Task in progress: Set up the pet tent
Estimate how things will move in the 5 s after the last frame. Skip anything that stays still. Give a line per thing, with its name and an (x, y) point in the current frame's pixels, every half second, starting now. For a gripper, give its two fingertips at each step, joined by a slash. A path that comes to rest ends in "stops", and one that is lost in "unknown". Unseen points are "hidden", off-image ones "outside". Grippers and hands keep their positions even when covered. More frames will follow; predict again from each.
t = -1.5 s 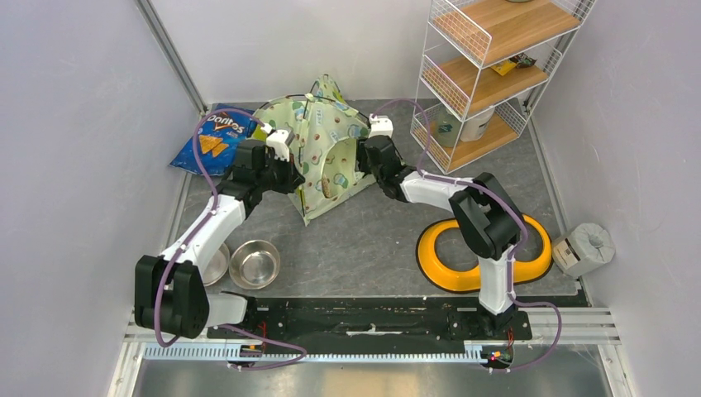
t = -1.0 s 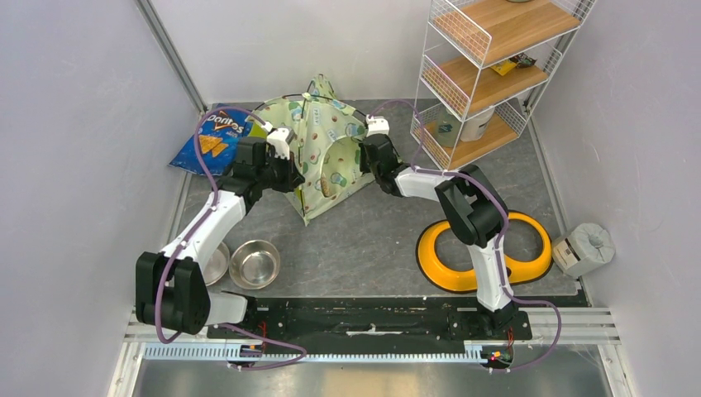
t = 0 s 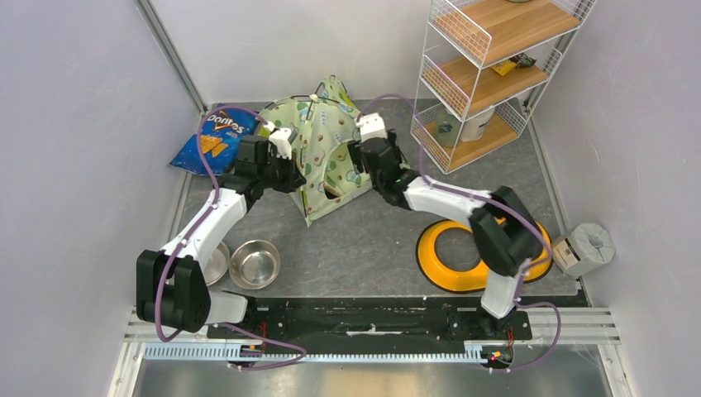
green patterned pet tent: (323, 148) (324, 148) (325, 148) (324, 148) (322, 147) (324, 146) (336, 146) (348, 146) stops
steel pet bowl: (254, 264) (254, 264) (254, 264) (254, 264) (254, 264) (254, 264) (254, 264) (254, 264) (276, 258) (331, 244) (402, 243)
robot's left gripper: (304, 180)/(304, 180) (305, 180)/(305, 180) (306, 180)/(306, 180) (308, 180)/(308, 180) (310, 176)/(310, 176) (311, 159)/(311, 159) (278, 147)/(305, 153) (223, 158)/(255, 154) (223, 170)/(255, 165) (217, 171)/(253, 163) (231, 199)/(259, 188)
robot's right gripper: (362, 154)/(386, 146) (348, 194)/(361, 186) (332, 191)/(339, 187) (325, 191)/(325, 191) (329, 192)/(344, 189) (342, 179)/(367, 176) (333, 196)/(357, 186) (276, 264)/(294, 245) (277, 254)/(282, 250) (324, 235)/(324, 235) (427, 237)/(427, 237)

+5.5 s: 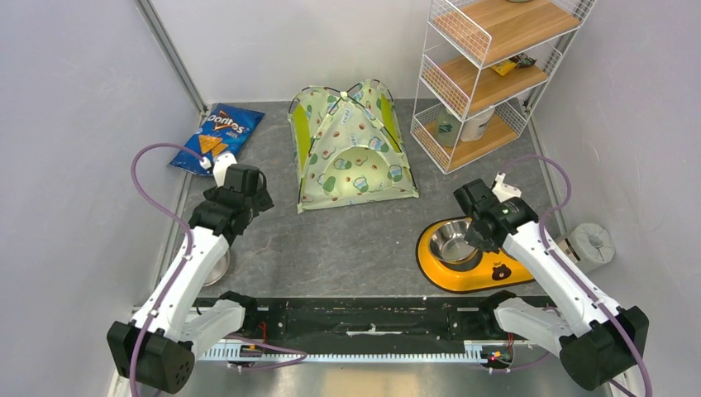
steel pet bowl: (206, 262) (206, 262) (206, 262) (206, 262) (204, 254) hidden hidden (393, 228) (409, 221) (430, 209) (477, 211)
robot's left gripper: (234, 212)/(260, 199) (230, 220)/(256, 206) (214, 248)/(236, 231) (211, 255)/(222, 244) (217, 232)/(217, 232) (297, 218)/(297, 218) (391, 238)/(391, 238) (396, 255)/(396, 255) (401, 251)/(401, 251) (400, 215)/(405, 247) (378, 193)/(395, 222)
robot's right gripper: (478, 246)/(478, 246) (469, 241)/(495, 255) (471, 216)/(501, 232) (473, 207)/(502, 224) (470, 194)/(499, 210) (465, 176)/(495, 192) (481, 163)/(512, 182) (428, 199)/(451, 211) (417, 221)/(426, 225) (437, 221)/(437, 221) (506, 219)/(506, 219)

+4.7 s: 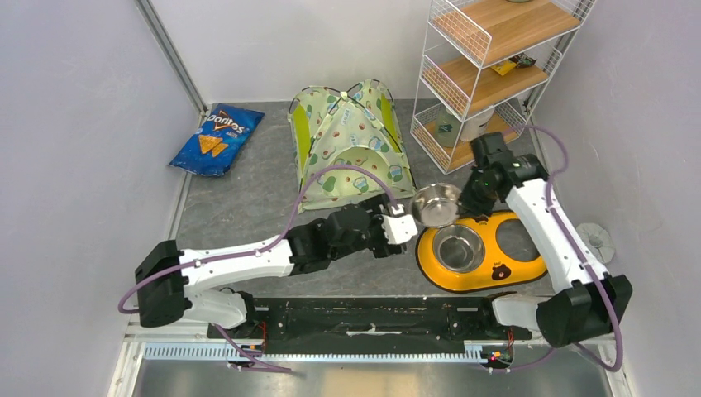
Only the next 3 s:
steel pet bowl: (437, 205) (498, 215) (514, 235) (518, 235) stops
robot's left gripper: (391, 203)/(402, 234) (368, 190)/(388, 217) (348, 182)/(372, 204) (345, 180)/(370, 201) (335, 177)/(363, 193) (293, 190)/(324, 199) (235, 185)/(269, 182)
robot's right gripper: (459, 213)/(459, 213) (519, 227)/(519, 227) (527, 250)/(527, 250) (526, 240)/(534, 254) (527, 214)/(548, 241) (496, 190)/(521, 214) (498, 163)/(524, 186)

